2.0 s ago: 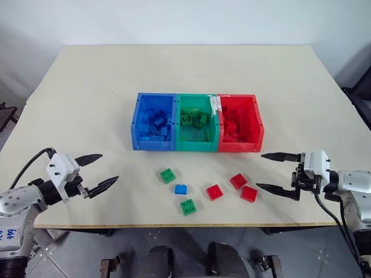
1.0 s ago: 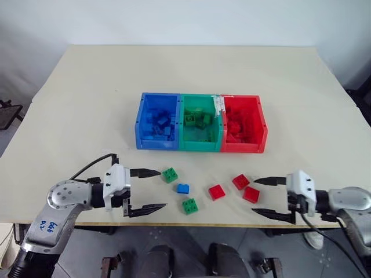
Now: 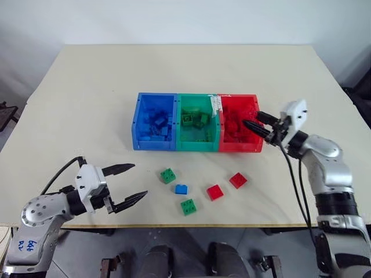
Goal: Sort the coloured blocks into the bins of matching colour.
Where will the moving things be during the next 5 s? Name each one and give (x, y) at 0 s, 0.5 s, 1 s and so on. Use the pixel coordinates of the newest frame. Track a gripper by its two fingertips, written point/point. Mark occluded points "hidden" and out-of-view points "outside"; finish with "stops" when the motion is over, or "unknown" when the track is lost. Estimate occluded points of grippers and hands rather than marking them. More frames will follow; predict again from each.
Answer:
red block: (249, 118) (242, 138) (230, 136) (235, 136) (237, 137) (241, 137) (237, 137) (237, 136) (236, 136) (235, 136) hidden
red block: (238, 180) (241, 182) (232, 178) (235, 179) (237, 136) (239, 126) (236, 125) (236, 125) (235, 125) stops
red block: (215, 192) (218, 193) (209, 191) (213, 192) (213, 192) (216, 193) (214, 192) (214, 192) (230, 151) (240, 120) (238, 133)
left gripper: (136, 165)/(148, 191) (139, 161)/(150, 187) (158, 164)/(165, 193) (151, 169)/(159, 198) (147, 163)/(158, 190) (141, 156)/(153, 182) (140, 167)/(150, 194) (138, 177)/(147, 205) (141, 162)/(152, 189) (142, 161)/(153, 188) (140, 167)/(149, 193)
right gripper: (253, 113)/(242, 122) (282, 129)/(267, 151) (274, 160)/(270, 189) (228, 169)/(233, 188) (241, 133)/(235, 144) (255, 112)/(241, 134) (228, 151)/(226, 177) (203, 186)/(211, 209) (231, 143)/(225, 157) (251, 122)/(241, 137) (269, 155)/(266, 184)

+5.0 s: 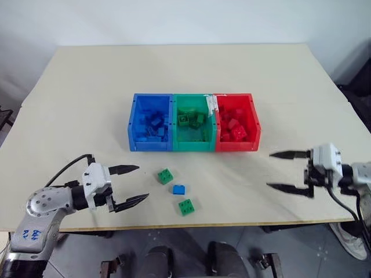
green block: (186, 207) (188, 207) (190, 206) (186, 185) (182, 159) (179, 133) (191, 126) (191, 127) (190, 127) (194, 127) (194, 127)
blue block: (179, 190) (181, 189) (183, 189) hidden hidden (182, 189) (180, 189) (180, 189) (180, 190) (182, 190) (177, 179)
left gripper: (140, 167)/(149, 193) (177, 185)/(185, 216) (196, 189)/(201, 218) (194, 170)/(200, 195) (189, 147)/(196, 166) (183, 123)/(192, 138) (193, 107)/(206, 129) (121, 153)/(130, 178) (165, 160)/(167, 189) (185, 182)/(181, 207) (179, 175)/(180, 184)
right gripper: (269, 155)/(266, 184) (268, 166)/(266, 196) (265, 168)/(264, 198) (267, 162)/(261, 191) (270, 155)/(259, 182) (272, 148)/(257, 173) (279, 141)/(260, 164) (248, 153)/(242, 182) (254, 158)/(250, 186) (269, 161)/(259, 190) (267, 160)/(256, 188)

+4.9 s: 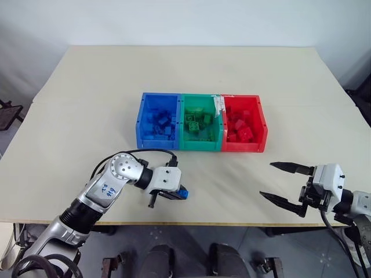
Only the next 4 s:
blue block: (182, 193) (157, 122) (161, 128) (162, 130) (162, 130) (163, 129) (162, 129) (162, 130) (166, 129)
green block: hidden (168, 171) (165, 171) (164, 172) (164, 172) (167, 169) (179, 155) (190, 141) (201, 133)
left gripper: (186, 189)/(185, 199) (153, 119)/(162, 126) (152, 111)/(165, 121) (157, 126)/(169, 140) (162, 147)/(173, 165) (164, 160)/(172, 178) (157, 151)/(166, 172) (150, 142)/(159, 166) (132, 140)/(141, 166)
right gripper: (270, 163)/(259, 192) (257, 145)/(242, 172) (252, 141)/(238, 168) (252, 148)/(241, 175) (253, 158)/(244, 184) (256, 163)/(247, 189) (258, 156)/(246, 181) (260, 149)/(246, 172) (261, 145)/(247, 169)

